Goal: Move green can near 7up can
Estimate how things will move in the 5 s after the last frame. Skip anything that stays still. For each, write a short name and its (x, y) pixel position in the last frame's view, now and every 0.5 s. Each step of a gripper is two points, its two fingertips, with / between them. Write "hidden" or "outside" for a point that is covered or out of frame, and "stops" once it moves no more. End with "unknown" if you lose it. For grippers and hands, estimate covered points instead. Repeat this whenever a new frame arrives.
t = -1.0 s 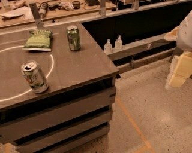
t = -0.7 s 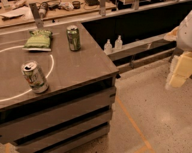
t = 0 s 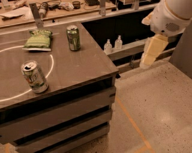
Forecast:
green soda can: (73, 38) (73, 38) (73, 38) (73, 38) (73, 38) (73, 38) (73, 38) (71, 38) (68, 36) (68, 35) (67, 48)
robot gripper: (144, 66)/(143, 22) (121, 57)/(125, 18) (99, 50)/(107, 15) (85, 46)/(94, 15) (73, 44)/(85, 16) (68, 44)/(80, 19) (66, 44)/(77, 24) (65, 39)/(70, 28) (64, 35)/(67, 25) (63, 35)/(66, 24) (63, 49)/(65, 35)

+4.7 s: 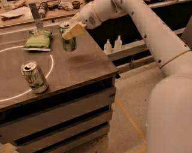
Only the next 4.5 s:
green soda can: (68, 36) (66, 54) (63, 68) (61, 70) (59, 72) (57, 69) stops
robot gripper: (64, 36)/(66, 24) (63, 55)/(65, 40) (61, 70)/(61, 53) (58, 73)/(58, 55) (56, 76)/(56, 57) (53, 73)/(53, 53) (56, 78)/(53, 50) (59, 82)/(56, 47) (74, 79)/(71, 43) (94, 76)/(92, 39)

